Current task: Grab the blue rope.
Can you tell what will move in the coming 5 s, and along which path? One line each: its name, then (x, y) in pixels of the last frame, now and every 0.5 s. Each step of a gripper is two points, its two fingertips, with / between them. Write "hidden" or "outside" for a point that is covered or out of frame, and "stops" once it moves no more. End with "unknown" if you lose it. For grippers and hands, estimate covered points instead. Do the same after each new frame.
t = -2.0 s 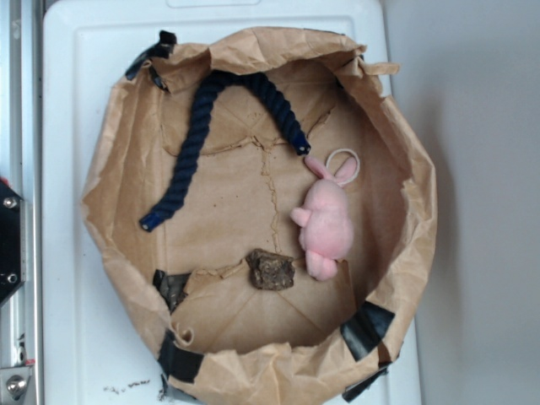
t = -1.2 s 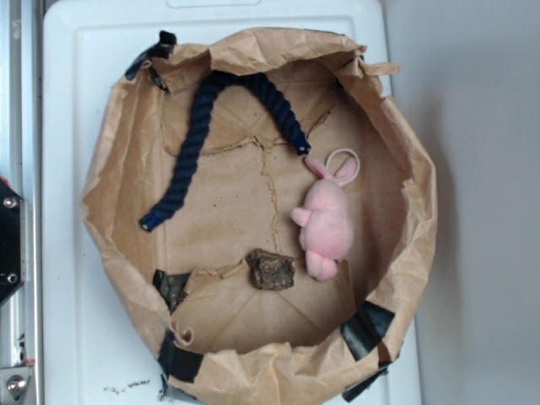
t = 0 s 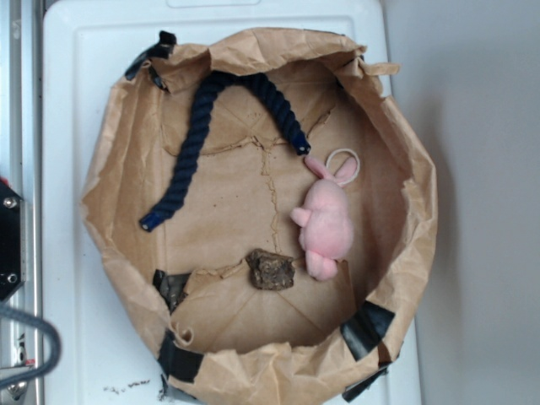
black robot gripper: outside outside outside (57, 325)/(57, 135) (63, 322)/(65, 136) (70, 318)/(75, 138) (78, 314)/(84, 139) (150, 284)/(162, 115) (222, 246)/(245, 91) (190, 270)/(208, 121) (184, 274)/(201, 127)

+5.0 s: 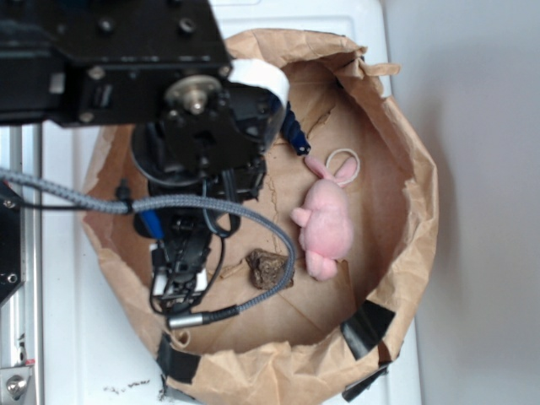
black robot gripper: (184, 274)/(201, 127) (210, 263)/(213, 128) (237, 251)/(226, 130) (252, 242)/(230, 133) (224, 243)/(200, 143) (203, 246)/(176, 152) (191, 253)/(159, 163) (189, 248)/(154, 154) (194, 227)/(158, 130) (196, 221)/(156, 117) (247, 194)/(211, 94)

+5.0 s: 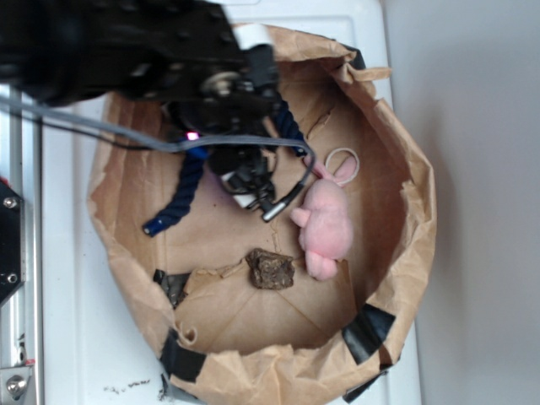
black robot gripper: (247, 194)/(211, 94) (284, 185)/(246, 90) (287, 185)/(248, 91) (276, 194)/(235, 99) (260, 208)/(218, 113) (242, 211)/(199, 118) (224, 213)/(180, 122) (246, 208)/(199, 126) (244, 200)/(204, 135) (232, 184)/(213, 153) (226, 176)/(215, 158)

